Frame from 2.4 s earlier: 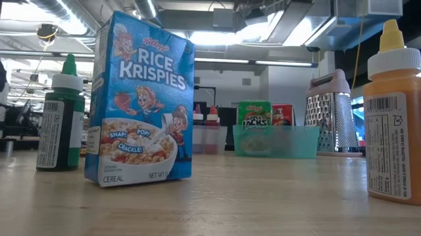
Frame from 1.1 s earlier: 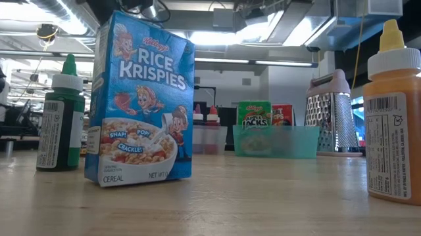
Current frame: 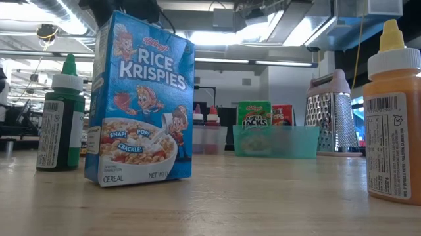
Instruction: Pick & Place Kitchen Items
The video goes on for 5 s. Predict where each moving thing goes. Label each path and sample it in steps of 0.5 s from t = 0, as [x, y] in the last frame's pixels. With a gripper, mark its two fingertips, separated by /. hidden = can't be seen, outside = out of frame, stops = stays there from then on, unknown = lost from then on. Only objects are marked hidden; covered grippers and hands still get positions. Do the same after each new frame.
robot's left gripper: [136, 94]/[143, 93] [135, 110]/[142, 109] [135, 107]/[143, 107] [136, 121]/[143, 121] [137, 121]/[146, 121] [135, 114]/[144, 114] [131, 114]/[142, 115] [136, 107]/[147, 106] [143, 64]/[151, 58] [141, 35]/[144, 20] [142, 28]/[144, 0]

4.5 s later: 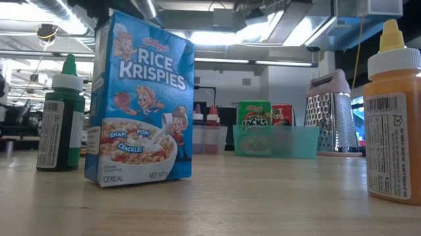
robot's left gripper: [141, 35]/[144, 20] [142, 28]/[144, 0] [132, 12]/outside outside [91, 23]/outside [83, 71]/[33, 47] [87, 84]/[41, 68] [83, 86]/[37, 69] [79, 95]/[37, 81] [80, 97]/[49, 87] [84, 101]/[53, 91]

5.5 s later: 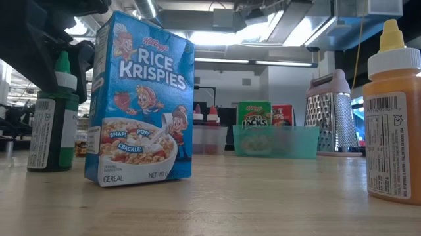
green squeeze bottle: [56, 117] [50, 117] hidden hidden hidden hidden [201, 78] [203, 91] [206, 105] [205, 112] [205, 118]
robot's left gripper: [83, 104]/[55, 95] [78, 102]/[60, 96] [70, 101]/[54, 94] [75, 68]/[60, 59] outside [187, 29]/[187, 27] [206, 70]/[207, 69] [212, 85]/[214, 85] [210, 95]/[213, 95] [209, 103]/[213, 103] [210, 108]/[213, 107]

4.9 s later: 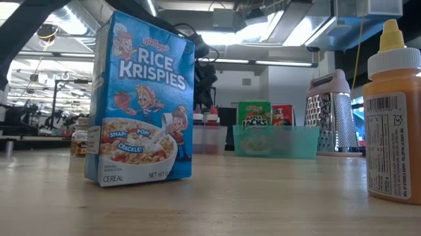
green squeeze bottle: [205, 118] [205, 120] [204, 125] [204, 126] [204, 127] [204, 130] stops
robot's left gripper: [209, 108]/[213, 107] [211, 107]/[214, 106] [210, 112]/[213, 112] [211, 111]/[214, 111] [210, 112]/[213, 112] [211, 116]/[214, 116] [210, 117]/[214, 116] [211, 114]/[214, 114] [212, 85]/[215, 84] [195, 34]/[197, 31] [181, 42]/[183, 37]

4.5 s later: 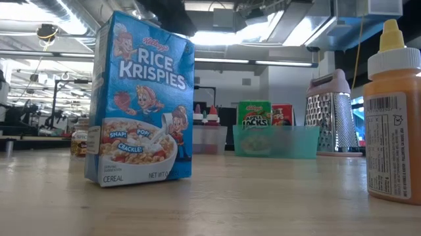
robot's left gripper: [195, 34]/[197, 31] [181, 42]/[183, 37] [184, 26]/[185, 20] outside outside outside outside stops

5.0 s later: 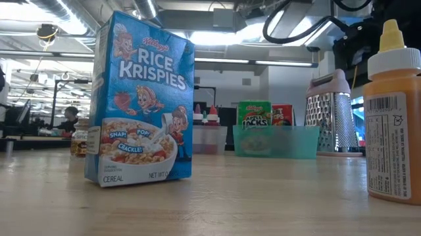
blue squeeze bottle: hidden [384, 43] [308, 23] [243, 44] [224, 76] [222, 93] [222, 108] [227, 117] [232, 123] [232, 124] [233, 129]
clear plastic bin: [205, 140] [205, 140] [205, 140] [205, 140] [205, 140] [205, 140] [205, 140] [210, 140] [214, 140] stops
robot's right gripper: outside outside outside [248, 22]/[248, 27] [229, 62]/[230, 63] [226, 84]/[227, 85] [226, 96]/[227, 96] [226, 107]/[227, 108] [236, 109]/[237, 110] [236, 109]/[237, 110] [237, 118]/[238, 118]

